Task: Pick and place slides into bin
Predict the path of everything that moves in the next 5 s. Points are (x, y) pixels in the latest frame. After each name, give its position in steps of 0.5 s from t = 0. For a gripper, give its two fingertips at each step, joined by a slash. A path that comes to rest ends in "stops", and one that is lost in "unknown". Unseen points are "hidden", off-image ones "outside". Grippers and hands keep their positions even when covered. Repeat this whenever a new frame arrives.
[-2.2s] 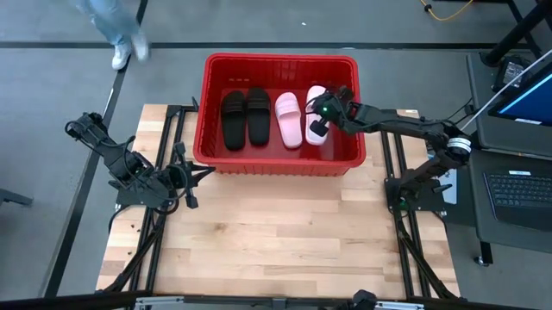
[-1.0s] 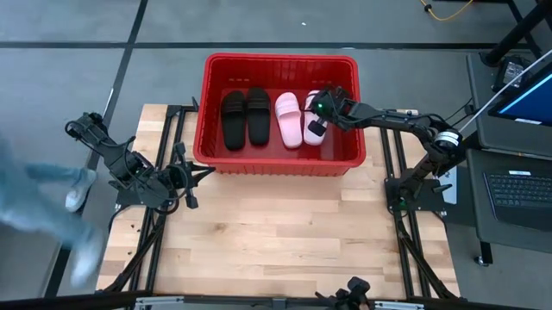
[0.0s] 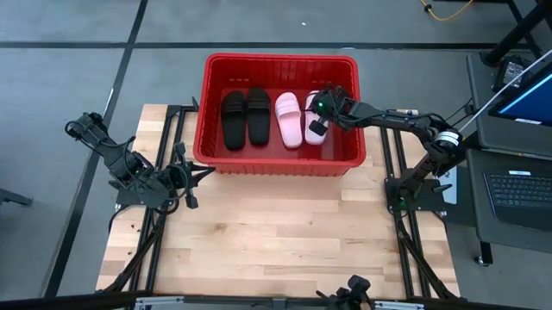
robot's left gripper: (216, 168)/(216, 168) (216, 168)/(216, 168) (216, 168)/(216, 168) (216, 168)/(216, 168) (216, 170)/(216, 170) (216, 170)/(216, 170) (216, 171)/(216, 171) (211, 166)/(211, 166) (206, 166)/(206, 166) (205, 163)/(205, 163) (210, 168)/(210, 168)
robot's right gripper: (322, 106)/(322, 106) (322, 106)/(322, 106) (320, 110)/(320, 110) (319, 112)/(320, 109) (315, 117)/(319, 109) (315, 114)/(320, 105) (317, 109)/(318, 108) (303, 116)/(303, 116) (301, 119)/(302, 119) (287, 130)/(287, 130) (295, 147)/(295, 146)

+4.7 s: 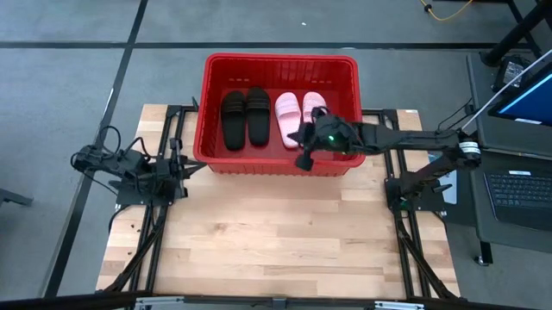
robot's right gripper: (287, 136)/(288, 136) (302, 154)/(302, 154) (304, 161)/(304, 161) (304, 161)/(304, 160) (304, 160)/(304, 160) (319, 159)/(319, 159) (337, 176)/(337, 176) (344, 186)/(344, 186) (348, 185)/(348, 184) (357, 184)/(357, 182) (358, 186)/(357, 185)

